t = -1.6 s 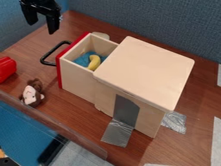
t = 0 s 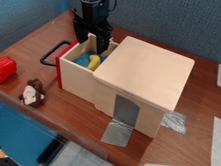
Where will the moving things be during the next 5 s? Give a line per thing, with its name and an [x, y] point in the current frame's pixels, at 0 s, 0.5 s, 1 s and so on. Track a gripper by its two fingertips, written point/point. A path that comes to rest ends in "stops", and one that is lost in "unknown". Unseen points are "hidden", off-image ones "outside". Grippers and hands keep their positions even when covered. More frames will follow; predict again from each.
wooden drawer with red front: [91, 68] [90, 68] [90, 68] [90, 68] [90, 68] [90, 68] [90, 68] [85, 66] [80, 64] [78, 63] [78, 63]
yellow toy banana: [94, 63] [94, 63] [93, 63] [93, 63] [93, 63] [93, 63] [94, 63] [91, 62] [88, 62] [88, 60] [87, 59]
blue cloth: [92, 63] [91, 63] [91, 63] [91, 63] [91, 63] [91, 63] [91, 63] [88, 61] [84, 60] stops
black robot gripper: [83, 42]/[101, 53] [84, 49]/[102, 61] [85, 53]/[102, 66] [85, 53]/[101, 66] [85, 53]/[100, 66] [87, 56]/[98, 63] [89, 58]/[95, 61] [83, 56]/[92, 62] [76, 54]/[89, 63] [73, 55]/[81, 61] [75, 54]/[80, 56]

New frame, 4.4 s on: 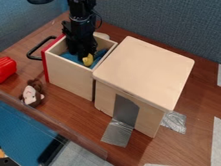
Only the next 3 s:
yellow toy banana: [88, 60] [88, 59] [84, 57] [83, 57] [82, 56] [80, 55] [79, 55]
black robot gripper: [73, 54]/[82, 60] [75, 57]/[79, 59] [74, 42]/[81, 45] [69, 44]/[86, 52] [72, 48]/[86, 56] [75, 52]/[86, 60] [76, 55]/[86, 62]

